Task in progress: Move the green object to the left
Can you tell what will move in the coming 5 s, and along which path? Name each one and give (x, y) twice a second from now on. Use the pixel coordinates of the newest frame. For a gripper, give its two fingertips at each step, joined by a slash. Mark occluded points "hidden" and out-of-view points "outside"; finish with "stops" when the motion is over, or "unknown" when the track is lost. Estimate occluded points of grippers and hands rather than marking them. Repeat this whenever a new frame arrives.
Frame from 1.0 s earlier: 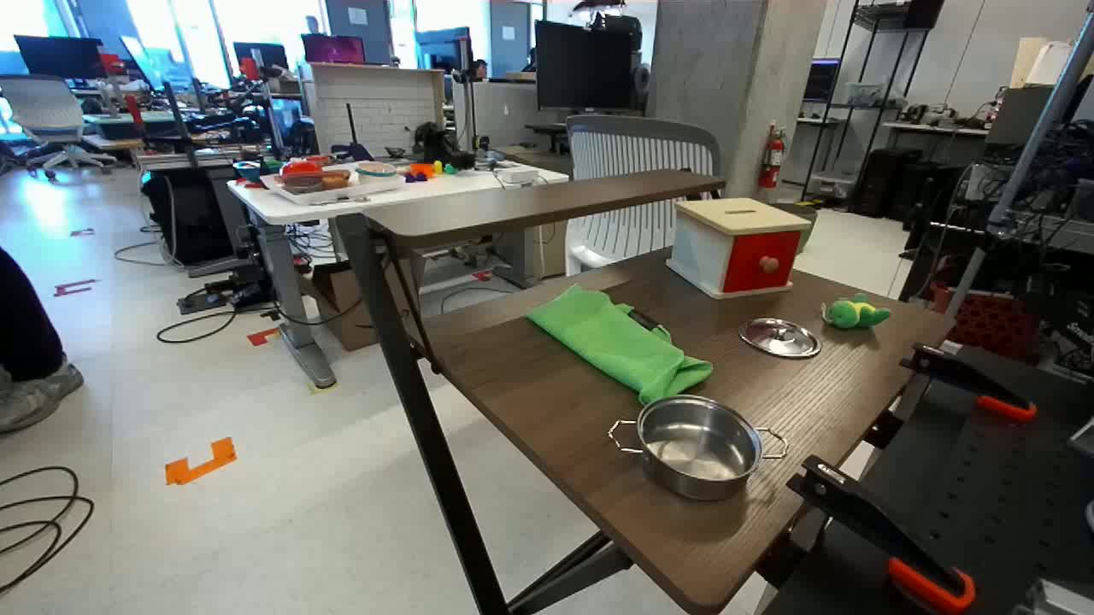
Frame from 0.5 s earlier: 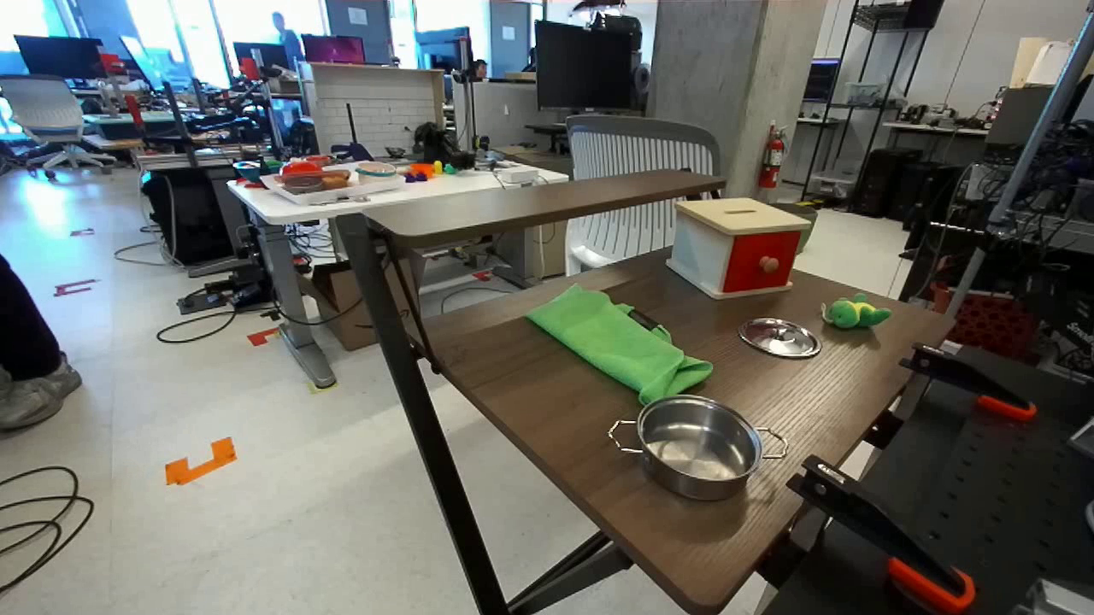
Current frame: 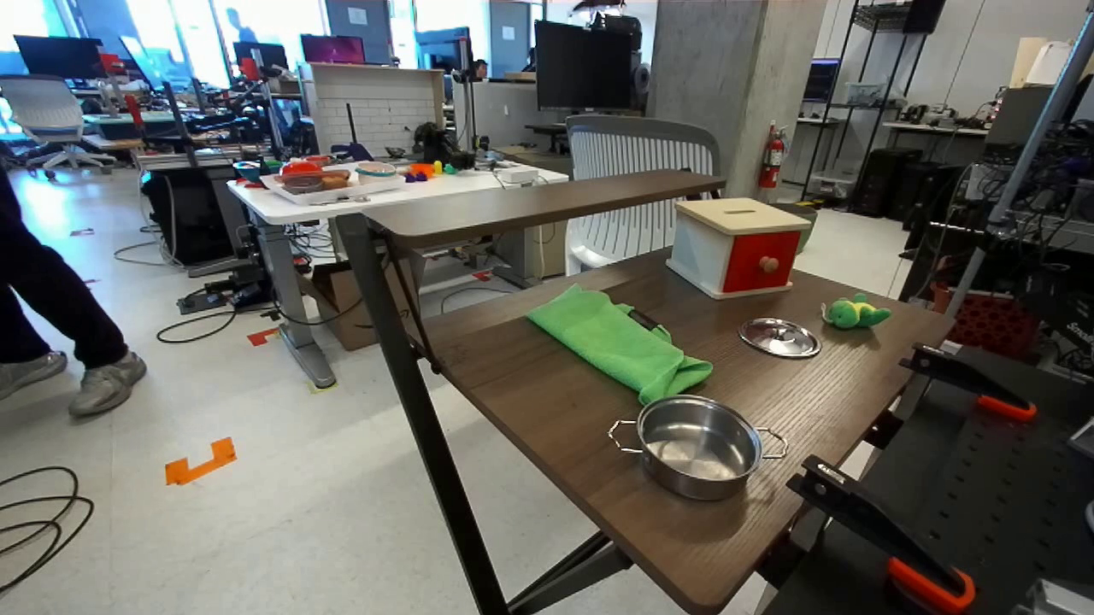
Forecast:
green plush toy: (855, 314) (855, 314) (855, 314) (855, 314) (855, 314) (855, 314) (855, 314) (865, 315) (891, 324) (899, 338) (899, 338)
gripper: (917, 33)/(888, 1) (868, 103)/(818, 87) (875, 178)/(825, 178) (894, 217)/(848, 228) (905, 256)/(867, 276) (868, 280)/(830, 300) (863, 306)/(828, 328) (862, 309)/(834, 328) (852, 314)/(844, 319) (849, 297)/(840, 302) (901, 303)/(874, 317)

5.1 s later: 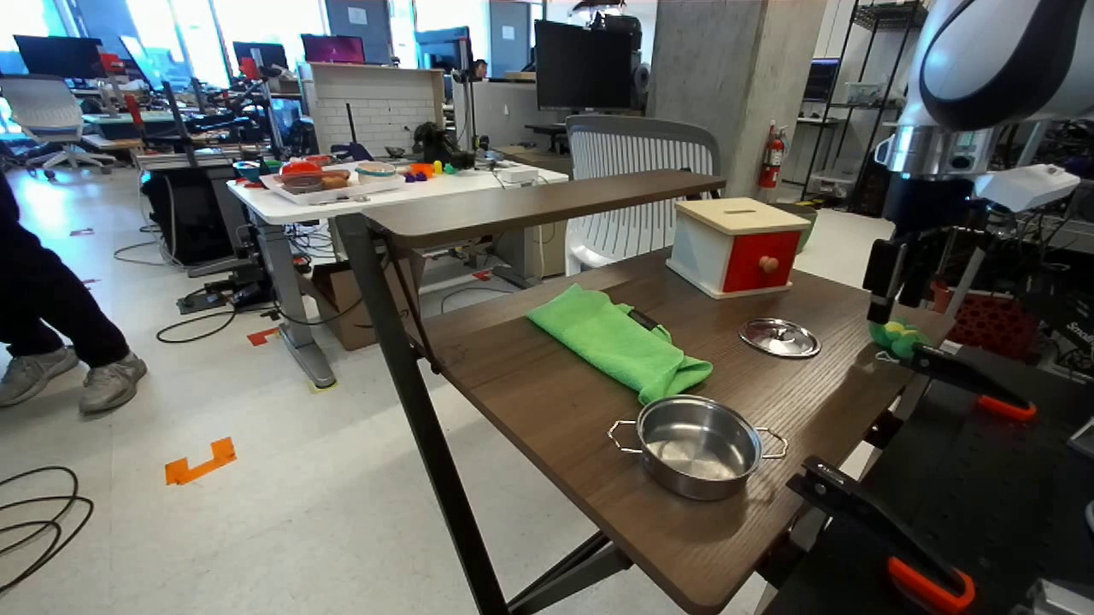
green plush toy: (899, 338) (899, 338) (896, 338) (898, 337) (886, 319) (874, 302) (848, 273) (768, 224) (688, 198) (660, 216) (663, 237)
gripper: (909, 306)/(880, 322) (903, 317)/(868, 327) (893, 320)/(858, 330) (908, 329)/(880, 342) (862, 325)/(853, 329) (855, 315)/(851, 317) (827, 269)/(823, 270) (746, 219)/(742, 221) (669, 192)/(664, 194) (641, 213)/(637, 215) (650, 235)/(645, 237)

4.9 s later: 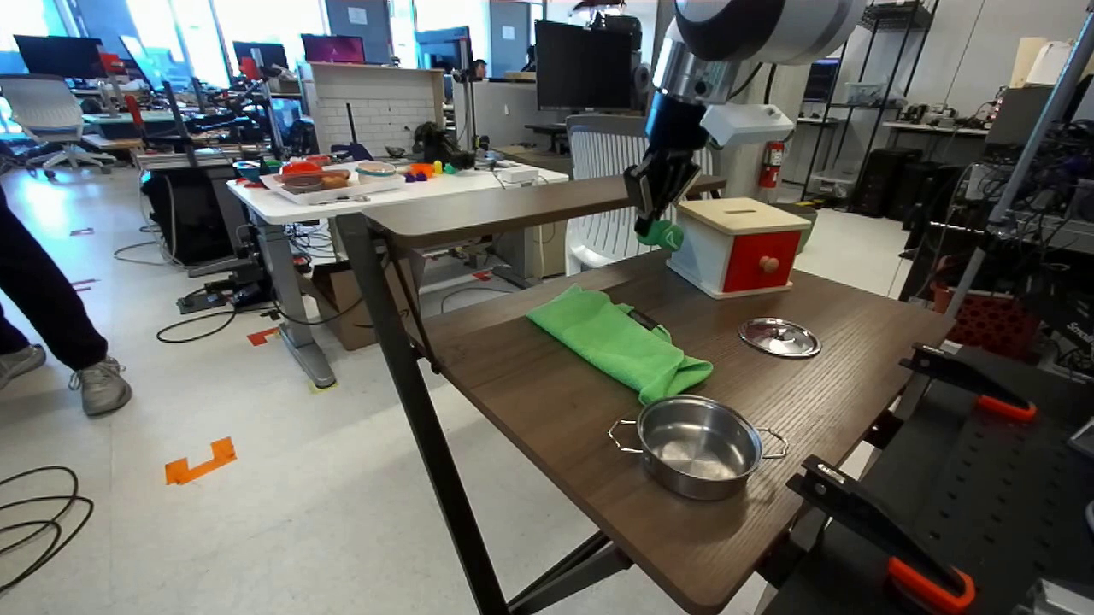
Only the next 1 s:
green plush toy: (660, 234) (681, 259) (687, 280)
gripper: (647, 232)/(642, 233) (669, 258)/(664, 260) (675, 278)/(669, 281)

